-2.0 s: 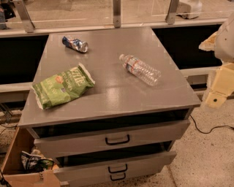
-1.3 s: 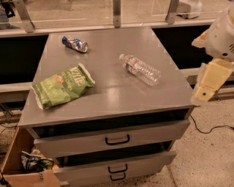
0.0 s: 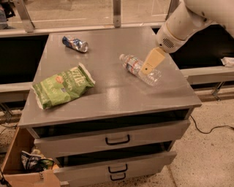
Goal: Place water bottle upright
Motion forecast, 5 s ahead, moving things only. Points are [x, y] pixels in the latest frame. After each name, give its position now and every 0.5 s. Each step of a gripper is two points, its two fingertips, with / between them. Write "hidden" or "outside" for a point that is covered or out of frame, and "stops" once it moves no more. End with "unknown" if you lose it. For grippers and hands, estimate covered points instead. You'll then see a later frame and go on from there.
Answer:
clear plastic water bottle: [141, 69] [141, 69] [141, 69] [141, 69] [141, 69] [142, 68] [142, 68] [140, 62] [137, 55] [134, 48] [135, 43]
robot gripper with yellow fingers: [142, 75]/[157, 39] [129, 70]/[147, 39] [121, 70]/[140, 41] [116, 71]/[136, 44] [117, 70]/[135, 48] [120, 69]/[134, 53] [124, 68]/[134, 57] [122, 61]/[131, 50] [119, 53]/[127, 40] [117, 45]/[125, 32] [118, 39]/[127, 25]

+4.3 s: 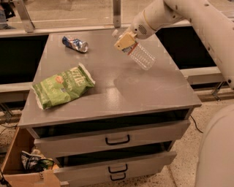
clear plastic water bottle: [134, 50] [135, 45] [135, 40] [137, 35] [141, 33] [145, 32] [149, 35] [152, 39] [153, 41] [152, 44] [151, 48]
robot gripper with yellow fingers: [117, 47]/[125, 34] [118, 41]/[126, 28] [119, 34]/[128, 21] [121, 29]/[131, 15] [128, 25]/[139, 12] [135, 23]/[147, 11] [141, 25]/[154, 16] [145, 28]/[158, 21] [148, 31]/[161, 23] [147, 34]/[159, 26] [146, 39]/[157, 30]

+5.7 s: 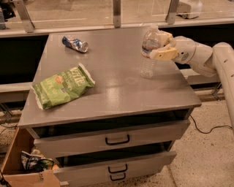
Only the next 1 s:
robot gripper with yellow fingers: [151, 55]/[156, 31] [161, 58]/[160, 26] [176, 51]/[172, 18]

